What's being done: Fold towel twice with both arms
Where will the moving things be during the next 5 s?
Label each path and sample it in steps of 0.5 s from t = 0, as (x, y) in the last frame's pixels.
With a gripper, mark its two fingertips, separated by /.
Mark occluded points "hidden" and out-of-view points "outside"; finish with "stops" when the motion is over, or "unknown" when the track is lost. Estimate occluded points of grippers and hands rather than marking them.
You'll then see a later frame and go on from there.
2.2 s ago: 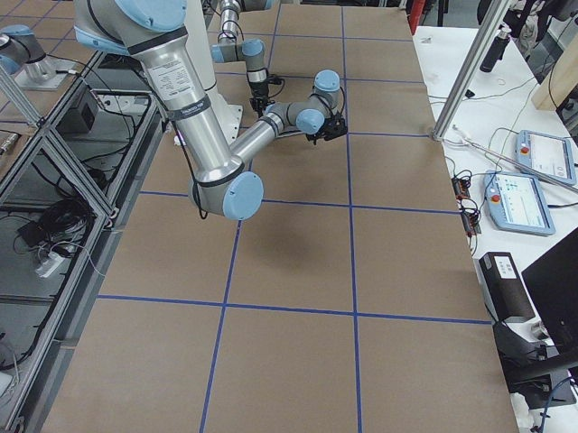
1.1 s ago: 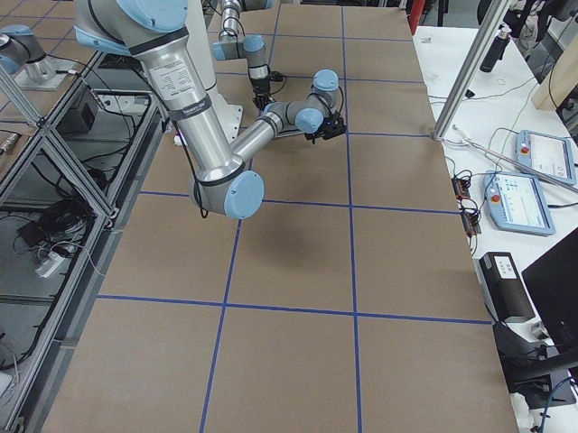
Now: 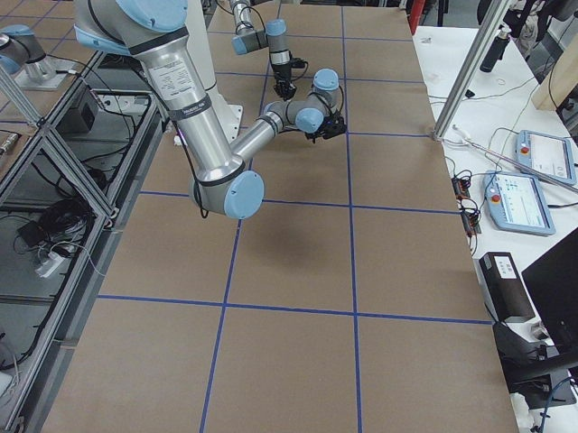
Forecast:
grey and pink towel: (300, 121) hidden hidden hidden hidden hidden hidden hidden (327, 123) stops
robot's left gripper: (288, 109)/(288, 109) (305, 112)/(305, 112) (321, 114)/(321, 114) (328, 113)/(328, 113) (332, 111)/(332, 111) (334, 112)/(334, 112) (339, 112)/(341, 112) (341, 107)/(357, 106) (342, 102)/(358, 102) (338, 86)/(353, 87) (336, 74)/(350, 75)
robot's right gripper: (335, 134)/(315, 142) (337, 141)/(317, 149) (337, 146)/(317, 153) (337, 146)/(317, 153) (337, 146)/(317, 153) (337, 145)/(317, 153) (337, 145)/(317, 152) (337, 144)/(317, 151) (337, 137)/(318, 145) (341, 121)/(323, 131) (348, 111)/(331, 122)

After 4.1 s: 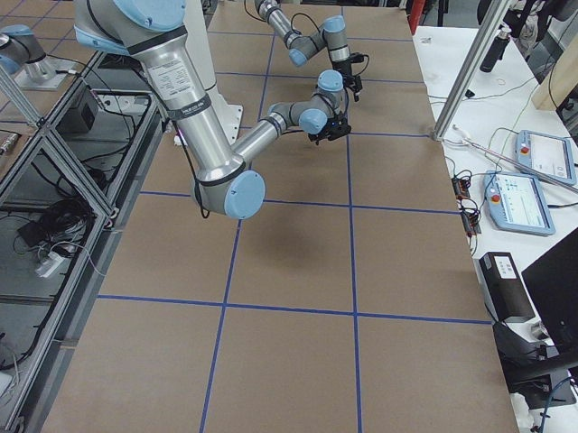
robot's left gripper: (341, 102)/(357, 102) (338, 83)/(352, 84) (336, 74)/(350, 75) stops
robot's right gripper: (337, 136)/(318, 143) (342, 119)/(324, 129) (349, 111)/(331, 121) (344, 111)/(330, 120) (335, 116)/(325, 125) (333, 121)/(325, 129) (333, 124)/(326, 131) (331, 125)/(326, 131) (328, 128)/(327, 129) stops

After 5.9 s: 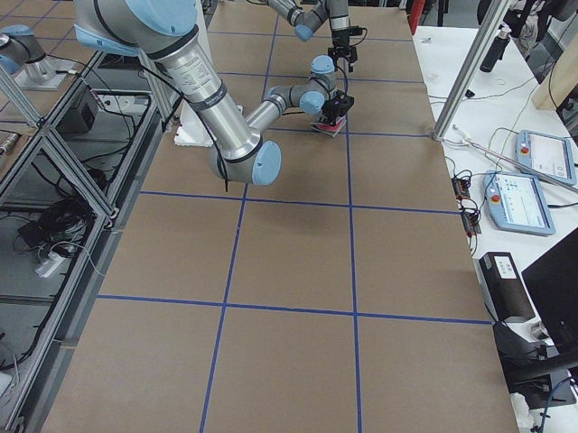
robot's left gripper: (336, 73)/(350, 73) (336, 73)/(350, 73) (336, 73)/(350, 74) (336, 73)/(350, 74) (336, 73)/(350, 74) (336, 73)/(350, 74) (337, 73)/(351, 74) (340, 81)/(355, 81) (334, 103)/(348, 103) (329, 113)/(342, 114) (329, 115)/(342, 117)
robot's right gripper: (334, 125)/(334, 125) (339, 126)/(339, 126) (341, 129)/(341, 129) (343, 130)/(343, 131) (344, 132)/(344, 132) (344, 134)/(344, 135) (353, 128)/(343, 140) (364, 140)/(353, 155) (371, 153)/(358, 170) stops

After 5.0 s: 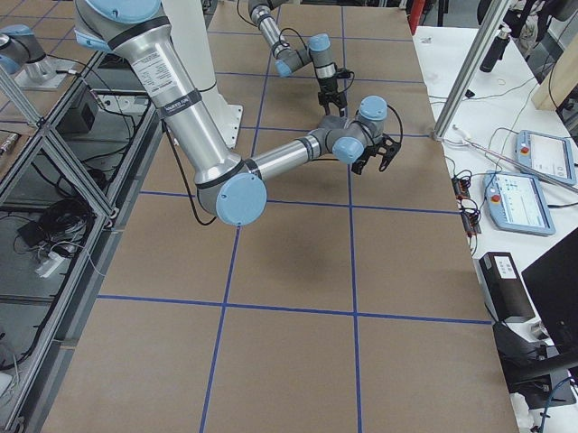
robot's left gripper: (329, 115)/(342, 117) (329, 116)/(342, 118) (329, 116)/(342, 118) (329, 116)/(342, 118) (327, 111)/(340, 113) (325, 91)/(335, 93) (330, 59)/(334, 66) (335, 34)/(333, 45) (338, 20)/(335, 28) (341, 9)/(338, 16) (335, 4)/(334, 11)
robot's right gripper: (373, 156)/(359, 173) (373, 156)/(360, 172) (373, 156)/(360, 172) (373, 155)/(360, 171) (374, 155)/(360, 171) (375, 157)/(362, 175) (374, 169)/(365, 190) (356, 205)/(352, 228) (347, 229)/(348, 254) (343, 237)/(345, 264) (341, 243)/(345, 270)

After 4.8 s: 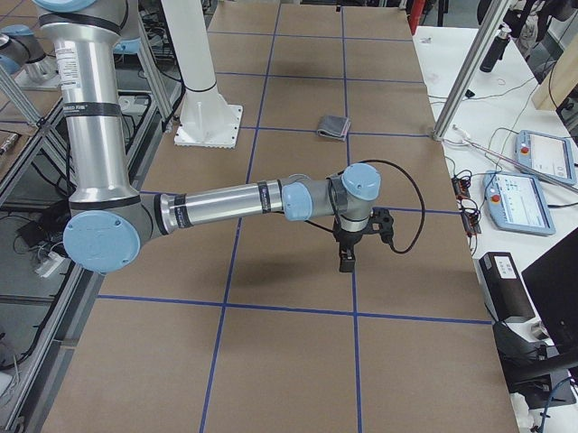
robot's left gripper: (339, 6)/(337, 13) (333, 3)/(333, 10) outside outside stops
robot's right gripper: (340, 242)/(343, 269) (342, 243)/(346, 271) (341, 243)/(344, 271) (339, 246)/(342, 274) (341, 248)/(341, 277) (340, 255)/(339, 285) (338, 256)/(339, 286) (336, 251)/(337, 281) (333, 254)/(335, 283) stops

